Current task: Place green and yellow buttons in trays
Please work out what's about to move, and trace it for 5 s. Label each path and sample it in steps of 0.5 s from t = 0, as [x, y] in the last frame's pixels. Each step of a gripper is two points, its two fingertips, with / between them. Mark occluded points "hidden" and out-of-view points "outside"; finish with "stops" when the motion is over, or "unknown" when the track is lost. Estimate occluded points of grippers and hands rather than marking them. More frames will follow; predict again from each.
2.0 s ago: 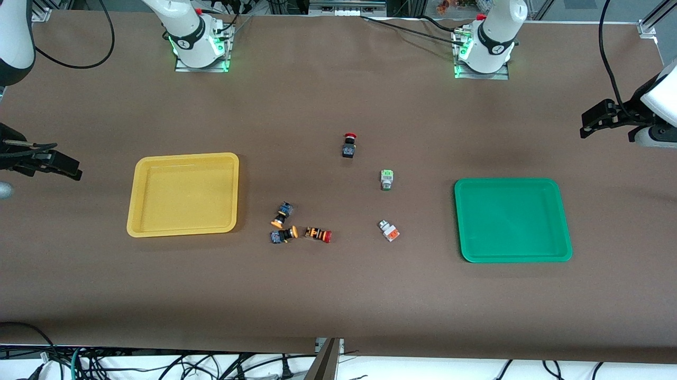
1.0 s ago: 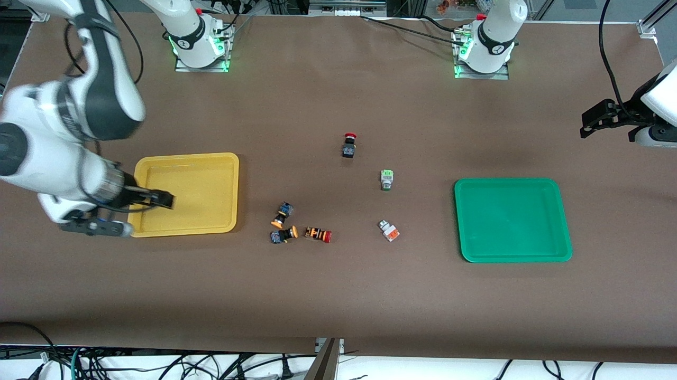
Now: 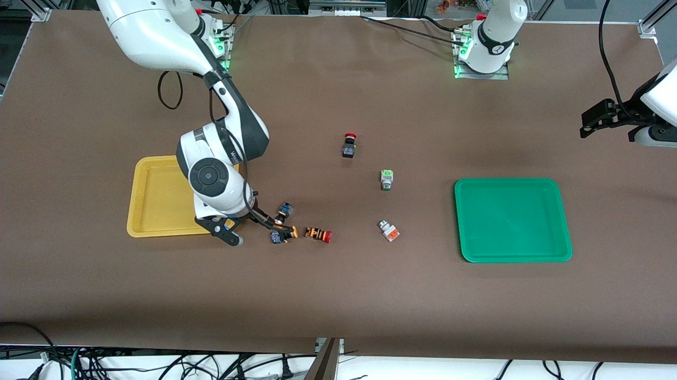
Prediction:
yellow-capped black button: [282, 215] [282, 215] [282, 215] [282, 215] [282, 215] [282, 215] [282, 216] [267, 215] [232, 211] [193, 202] [181, 195]
robot's left gripper: [583, 134]/[627, 137] [583, 134]/[627, 137] [583, 134]/[627, 137] [583, 134]/[627, 137] [583, 134]/[627, 137] [583, 134]/[627, 137] [582, 133]/[627, 136] [568, 134]/[611, 139] [520, 156]/[557, 164] [445, 198]/[479, 197] [392, 223]/[418, 211]
robot's right gripper: [241, 206]/[266, 223] [249, 198]/[274, 214] [256, 205]/[280, 220] [265, 208]/[288, 223] [268, 208]/[290, 223] [272, 208]/[294, 221] [276, 210]/[291, 220] [270, 217]/[278, 222] [231, 207]/[240, 212] [191, 202]/[201, 204] [178, 193]/[187, 195]

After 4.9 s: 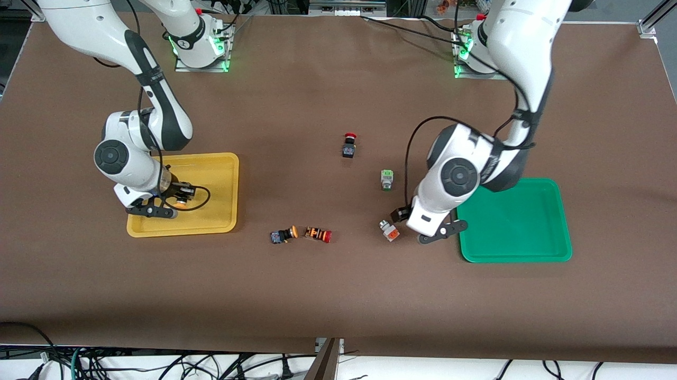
yellow-capped black button: [284, 234] [284, 234] [284, 234] [284, 234] [284, 234] [284, 234] [284, 234] [284, 233] [280, 230] [260, 225] [220, 215]
white button with orange base: [389, 230] hidden hidden hidden [494, 221] hidden [495, 227] stops
robot's left gripper: [400, 218]/[428, 208] [377, 234]/[400, 220] [385, 236]/[398, 229] [415, 230]/[427, 227] [478, 225]/[492, 226] [485, 224]/[505, 228] [442, 210]/[471, 216] [387, 189]/[416, 192] [374, 185]/[400, 189] [376, 187]/[392, 189] [379, 187]/[388, 189]
robot's right gripper: [183, 195]/[192, 196] [161, 193]/[182, 196] [177, 199]/[203, 206] [227, 213]/[247, 229] [250, 225]/[261, 247] [274, 227]/[280, 250] [275, 225]/[282, 247] [275, 224]/[282, 246] [277, 230]/[281, 242] [247, 226]/[255, 236] [204, 218]/[216, 225]

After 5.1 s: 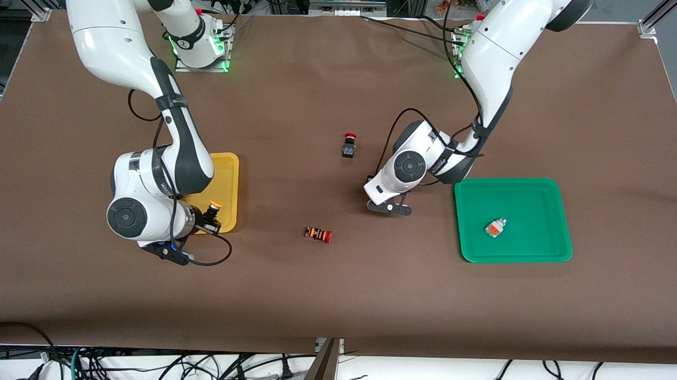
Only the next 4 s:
yellow-capped black button: [210, 213] [208, 206] [205, 198] stops
white button with green base: hidden hidden [520, 212] [517, 221] [515, 226] stops
robot's left gripper: [380, 187]/[389, 189] [418, 201]/[428, 204] [500, 220]/[509, 224] [517, 220]/[535, 229] [535, 206]/[572, 220] [563, 151]/[609, 150] [565, 141]/[609, 138] stops
robot's right gripper: [204, 217]/[216, 223] [201, 209]/[213, 213] [196, 198]/[208, 201] [163, 194]/[189, 204] [114, 170]/[147, 182] [96, 167]/[132, 175] [72, 162]/[109, 169] [52, 140]/[89, 147] [51, 131]/[90, 136]

